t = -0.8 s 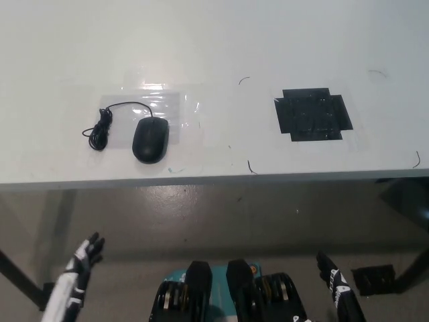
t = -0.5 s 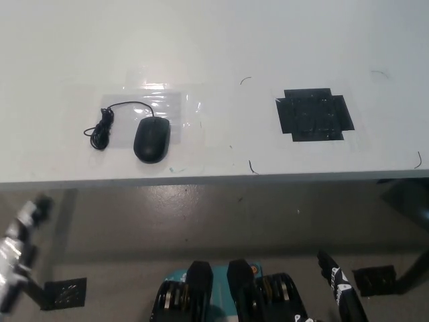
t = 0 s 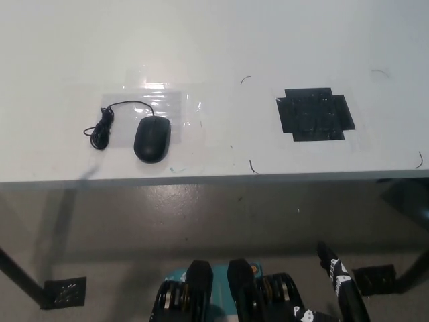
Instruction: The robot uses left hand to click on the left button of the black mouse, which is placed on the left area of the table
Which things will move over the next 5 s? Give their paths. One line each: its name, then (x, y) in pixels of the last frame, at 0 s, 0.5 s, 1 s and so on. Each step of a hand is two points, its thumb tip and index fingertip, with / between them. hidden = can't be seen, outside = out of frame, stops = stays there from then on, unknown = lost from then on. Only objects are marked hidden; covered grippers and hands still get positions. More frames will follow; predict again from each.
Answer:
left robot hand: outside outside (105, 16)/(93, 22) (133, 22)/(110, 41) (156, 54)/(128, 80) (174, 76)/(144, 106) (175, 90)/(144, 119) (172, 100)/(140, 130) (172, 101)/(139, 130) (173, 20)/(145, 36) (170, 51)/(162, 65)

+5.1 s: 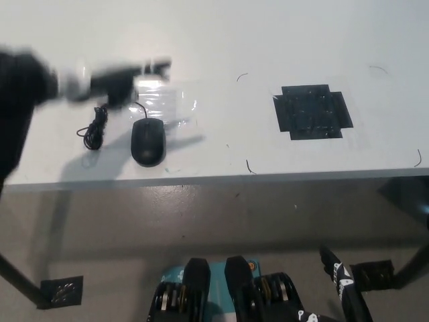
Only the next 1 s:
left robot hand: (169, 64)/(166, 78) outside (169, 313)/(153, 321)
right robot hand: (283, 310)/(322, 247) (285, 319)/(320, 257) (284, 321)/(318, 266)

